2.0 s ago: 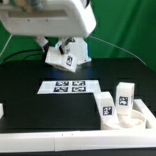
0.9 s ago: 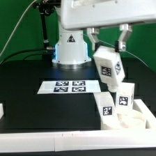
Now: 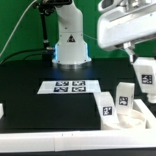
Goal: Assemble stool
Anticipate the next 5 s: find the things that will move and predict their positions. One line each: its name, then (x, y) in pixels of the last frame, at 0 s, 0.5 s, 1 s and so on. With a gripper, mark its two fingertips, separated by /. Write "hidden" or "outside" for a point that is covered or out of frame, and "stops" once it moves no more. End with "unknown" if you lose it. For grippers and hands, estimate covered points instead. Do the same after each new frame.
white stool leg: (147, 78) (146, 82) (145, 85) (142, 88) (137, 90) (136, 89) (135, 95) (134, 101) (133, 104) (131, 105) (131, 106)
white stool leg: (125, 99) (125, 99) (125, 99) (125, 99) (125, 99) (125, 99) (124, 99) (123, 99) (122, 99) (121, 99) (120, 99)
round white stool seat: (123, 122) (123, 122) (123, 122) (123, 122) (123, 122) (123, 122) (123, 122) (122, 121) (121, 122) stops
gripper: (133, 64)/(149, 61) (126, 66)/(141, 64) (133, 71)/(148, 68) (136, 71)/(151, 69) (129, 73)/(145, 71) (128, 75)/(144, 73) (128, 82)/(144, 81) (127, 86)/(143, 85) (126, 90)/(142, 90) (121, 91)/(145, 90) (116, 91)/(148, 89)

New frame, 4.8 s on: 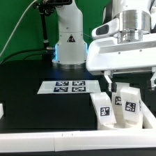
gripper: (117, 91)/(148, 89) (116, 90)/(147, 89) (114, 83)/(146, 81) (113, 85)/(144, 85) (113, 82)/(145, 83) (115, 84)/(148, 83) (121, 90)/(147, 86) (114, 90)/(137, 82) (123, 92)/(141, 84) (128, 96)/(144, 88) (123, 100)/(140, 91)

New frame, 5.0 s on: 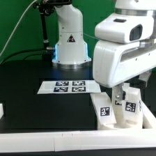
white stool leg: (131, 106) (131, 106) (129, 105) (134, 106) (136, 107) (136, 107) (139, 108) stops
white stool leg: (103, 109) (103, 109) (102, 108) (104, 107) (105, 107) stops
white stool leg: (120, 99) (120, 99) (119, 99) (124, 99) (127, 99) (128, 99) (129, 99) (128, 99) stops
round white stool seat: (120, 122) (120, 122) (118, 122) (121, 121) (123, 121) stops
gripper: (123, 100)/(140, 91) (127, 103)/(140, 96) (128, 102)/(138, 98) (129, 104)/(143, 102) (127, 105)/(144, 105) (126, 104)/(141, 107) (132, 103)/(137, 108) (135, 102)/(135, 110) (141, 89)/outside (135, 90)/outside (129, 88)/outside

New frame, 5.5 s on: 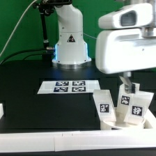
white stool leg: (138, 109) (138, 109) (138, 109) (138, 109) (138, 109) (138, 110) (138, 111) (138, 111) (140, 112) (134, 111) (121, 107)
white stool leg: (105, 106) (105, 106) (105, 106) (105, 106) (105, 106) (105, 106) (107, 108) (108, 107) (111, 103) (108, 101) (101, 100)
white stool leg: (127, 99) (127, 99) (127, 99) (127, 99) (127, 99) (127, 99) (126, 99) (126, 98) (130, 96) (131, 96) (131, 97)
round white stool seat: (123, 121) (123, 121) (123, 121) (123, 121) (123, 121) (123, 121) (123, 122) (123, 121) (123, 119) (121, 119) (117, 120)
gripper: (134, 93)/outside (135, 97)/(155, 90) (139, 99)/(151, 91) (133, 103)/(146, 94) (134, 101)/(145, 96) (133, 99)/(146, 98) (132, 98)/(149, 100) (133, 97)/(149, 101) (138, 98)/(147, 103) (144, 102)/(147, 106) (149, 90)/outside

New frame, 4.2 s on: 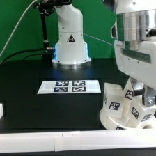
white stool leg: (141, 113) (129, 109) (117, 106) (117, 106) (117, 106) (117, 106) (117, 106) (117, 106) (116, 106) (116, 107) (118, 110)
white stool leg: (113, 101) (106, 101) (98, 100) (98, 100) (98, 100) (98, 100) (98, 100) (98, 100) (98, 100) (97, 100) (96, 103)
white stool leg: (132, 95) (131, 96) (130, 98) (130, 98) (130, 98) (130, 98) (130, 98) (130, 98) (131, 98) (131, 100) (129, 100)
round white stool seat: (122, 119) (119, 119) (116, 120) (116, 120) (116, 120) (116, 120) (116, 120) (116, 120) (116, 120) (115, 121) (114, 122)
gripper: (142, 100)/(147, 105) (144, 101)/(149, 107) (147, 81)/outside (141, 81)/outside (122, 86)/outside (117, 89)/(148, 85) (110, 100)/(134, 95) (106, 105)/(130, 99) (104, 106)/(125, 101) (107, 104)/(123, 103) (111, 107)/(127, 109)

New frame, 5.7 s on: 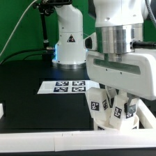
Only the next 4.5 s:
white stool leg: (123, 111) (126, 112) (129, 112) (132, 111) stops
white stool leg: (98, 104) (100, 104) (102, 103) (104, 103) stops
white stool leg: (128, 99) (133, 100) (134, 100) (133, 99) stops
round white stool seat: (116, 123) (118, 122) (120, 122) (122, 121) stops
gripper: (117, 107)/(128, 111) (126, 107)/(124, 112) (129, 108)/(122, 112) (140, 87)/(140, 92) (136, 87)/(151, 87) (128, 91)/outside (129, 92)/outside (132, 96)/outside (127, 105)/(146, 98) (127, 107)/(143, 102)

